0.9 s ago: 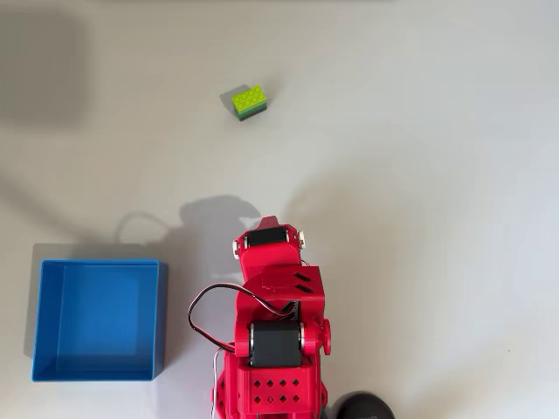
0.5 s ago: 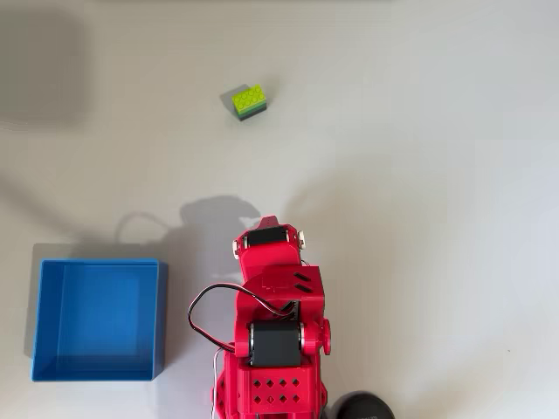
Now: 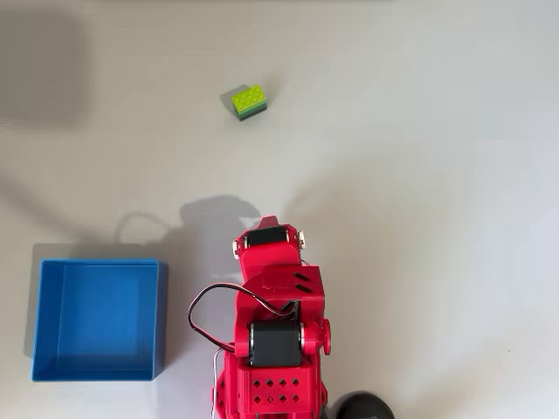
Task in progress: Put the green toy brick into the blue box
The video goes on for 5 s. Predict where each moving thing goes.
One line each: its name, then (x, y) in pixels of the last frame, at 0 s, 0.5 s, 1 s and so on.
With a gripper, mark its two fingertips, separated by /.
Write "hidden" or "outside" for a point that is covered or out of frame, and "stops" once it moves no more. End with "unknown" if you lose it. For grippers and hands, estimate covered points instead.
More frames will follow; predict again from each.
red robot gripper: (269, 217)/(270, 223) (269, 217)/(270, 223) (269, 217)/(270, 223) (265, 198)/(266, 205) (260, 178)/(262, 187) (253, 130)/(260, 156) (246, 81)/(258, 125) (241, 73)/(253, 120) (239, 75)/(250, 120) (248, 89)/(254, 115) (244, 93)/(249, 113)

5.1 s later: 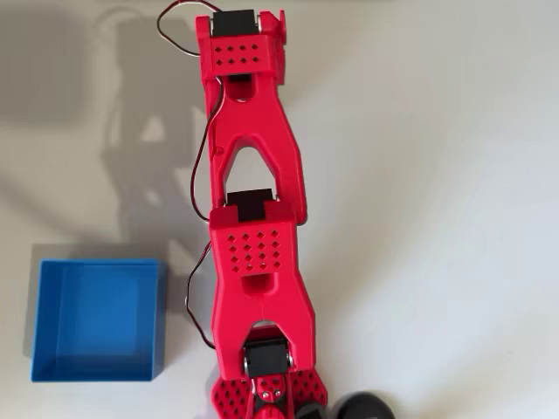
red robot gripper: (243, 93)/(248, 113) (185, 103)/(193, 124) (118, 169)/(131, 186) (75, 246)/(93, 259) (71, 272)/(93, 285) (68, 299)/(93, 311) (63, 301)/(86, 312) (59, 289)/(75, 297) (114, 171)/(121, 182) (261, 173)/(262, 182) (260, 211)/(261, 219)

